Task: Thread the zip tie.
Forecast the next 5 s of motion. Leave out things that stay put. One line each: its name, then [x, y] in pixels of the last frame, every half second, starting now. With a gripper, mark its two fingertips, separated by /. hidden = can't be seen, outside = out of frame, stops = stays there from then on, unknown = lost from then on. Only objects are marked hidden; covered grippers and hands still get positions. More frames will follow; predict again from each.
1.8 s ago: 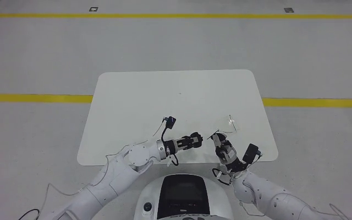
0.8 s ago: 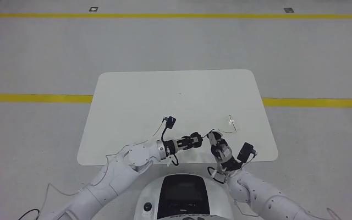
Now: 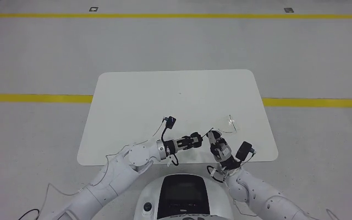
robot's right gripper: [209, 130]/[209, 130] [210, 130]/[210, 130] [209, 129]/[209, 129] [208, 129]/[208, 129] [208, 129]/[208, 129] [205, 131]/[205, 131] [203, 133]/[204, 133] [205, 132]/[205, 132] [200, 139]/[213, 126] [206, 130]/[206, 130] [206, 132]/[206, 132]

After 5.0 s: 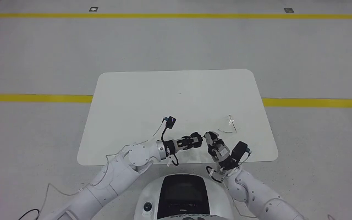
black zip tie: [203, 137] [202, 137] [199, 129] [200, 128] [203, 130] [206, 134] [207, 135] stops
robot's left gripper: [201, 138]/[201, 138] [201, 138]/[201, 138] [197, 130]/[197, 130] [199, 133]/[199, 133] [201, 133]/[201, 133] [206, 139]/[206, 139] stops
robot's right gripper: [206, 132]/[206, 132] [206, 141]/[220, 128] [205, 151]/[230, 128] [205, 153]/[231, 129] [202, 155]/[229, 131] [198, 156]/[226, 133] [204, 144]/[210, 139] [205, 142]/[208, 140] [205, 141]/[207, 139] [207, 140]/[207, 140] [212, 138]/[212, 137]

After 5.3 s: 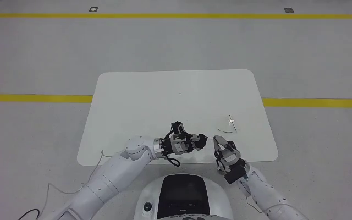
black zip tie: [208, 137] [210, 137] [211, 137] [212, 137] [213, 137] [214, 136] [215, 136] [211, 139] [204, 147] stops
robot's right gripper: [213, 137]/[214, 136] [216, 136]/[216, 136] [218, 136]/[218, 136] [219, 135]/[219, 135] [220, 134]/[220, 134] [221, 133]/[221, 133] [222, 133]/[222, 133] [225, 131]/[225, 131] [223, 133]/[239, 124] [224, 137]/[251, 121] [233, 129]/[260, 115]

